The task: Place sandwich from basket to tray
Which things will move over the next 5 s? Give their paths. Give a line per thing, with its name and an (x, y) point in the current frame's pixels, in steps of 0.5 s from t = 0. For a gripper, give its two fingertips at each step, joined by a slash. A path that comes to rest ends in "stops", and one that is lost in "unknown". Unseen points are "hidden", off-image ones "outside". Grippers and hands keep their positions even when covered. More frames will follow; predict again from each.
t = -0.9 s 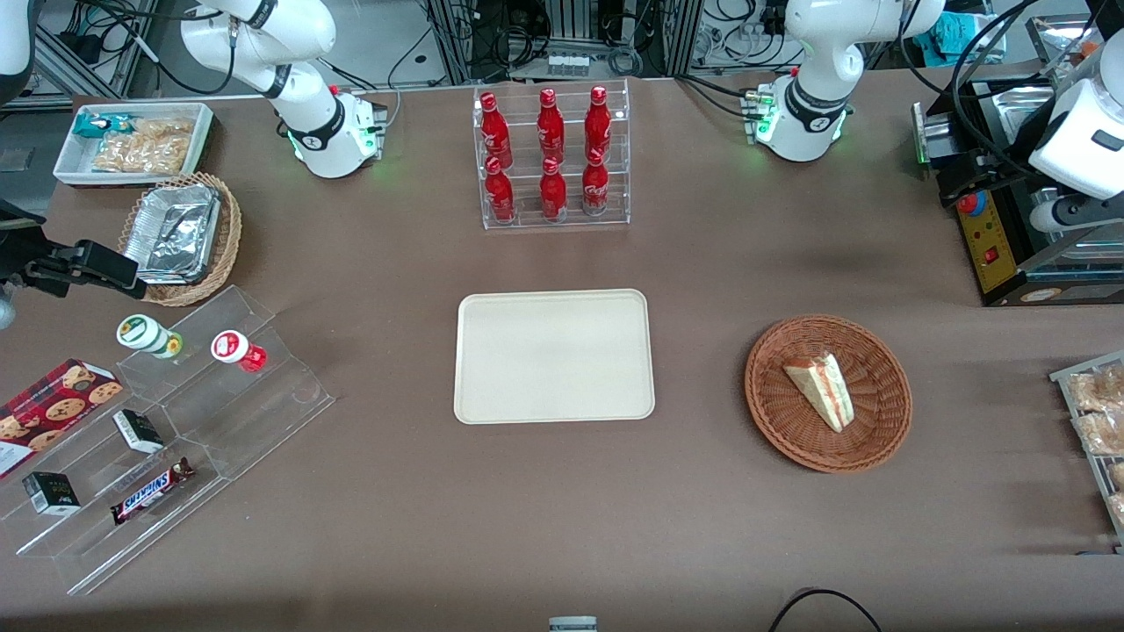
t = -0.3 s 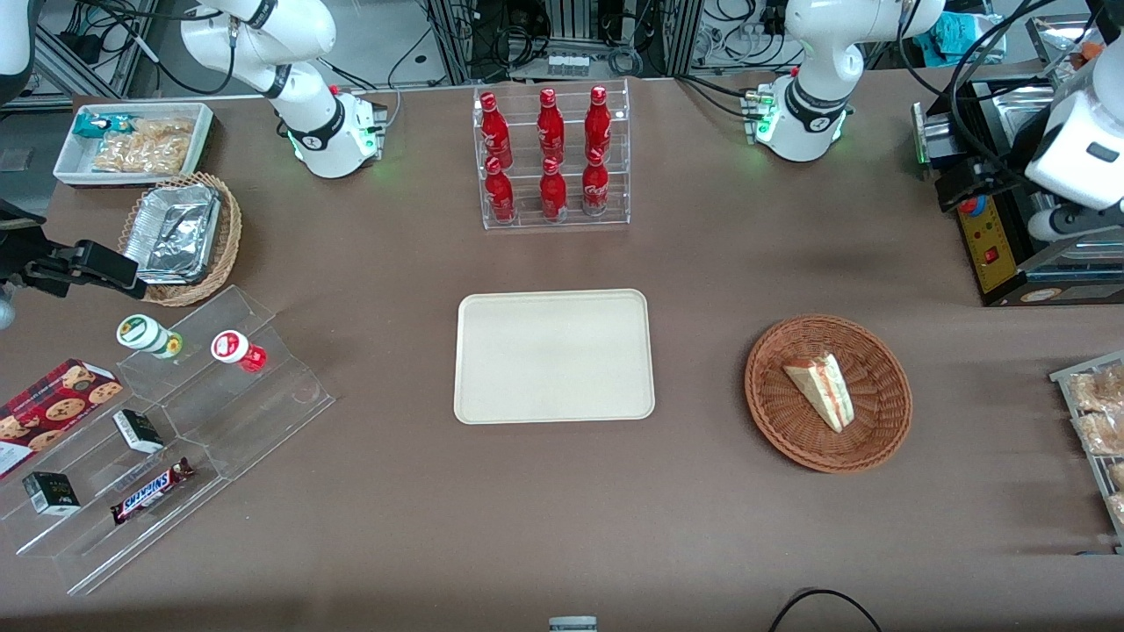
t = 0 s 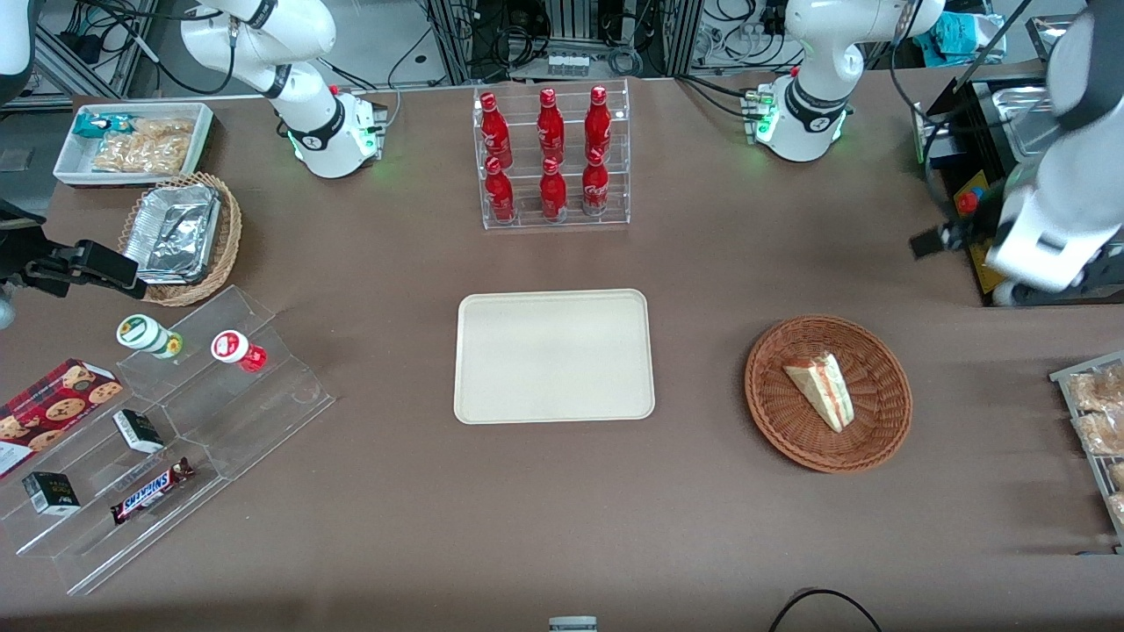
wrapped triangular sandwich: (820, 390) (820, 390) (820, 390) (820, 390) (773, 384) (687, 373) (601, 362) (560, 356) stops
gripper: (919, 251)/(987, 229) (846, 374)/(894, 345) (813, 406)/(852, 375) (800, 396)/(834, 370) (814, 382)/(825, 374) (689, 344)/(704, 339) (575, 340)/(590, 338) (552, 344)/(569, 343) (535, 346)/(579, 343) (617, 358)/(671, 351) (760, 339)/(817, 334)

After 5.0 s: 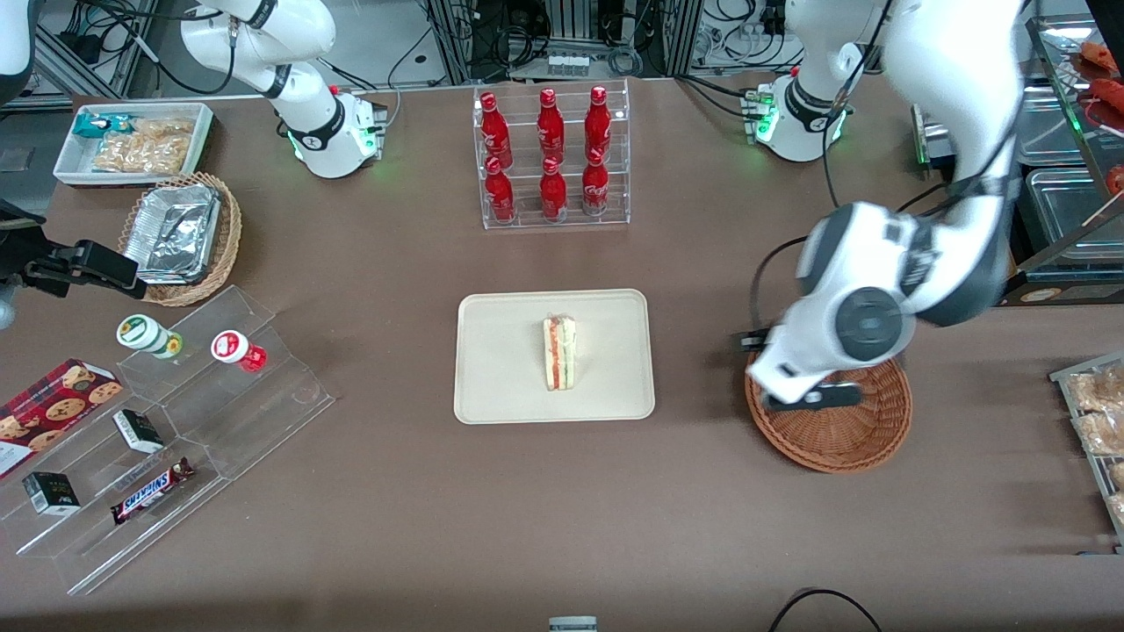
gripper: (749, 343)/(805, 338) (868, 288)/(930, 273) (925, 248)/(994, 227) (933, 250)/(1003, 229) (932, 225)/(1003, 203) (930, 218)/(1001, 196) (945, 204)/(1020, 191) (944, 204)/(1019, 193) (941, 207)/(1015, 195) (952, 205)/(1028, 194) (943, 204)/(1016, 190)

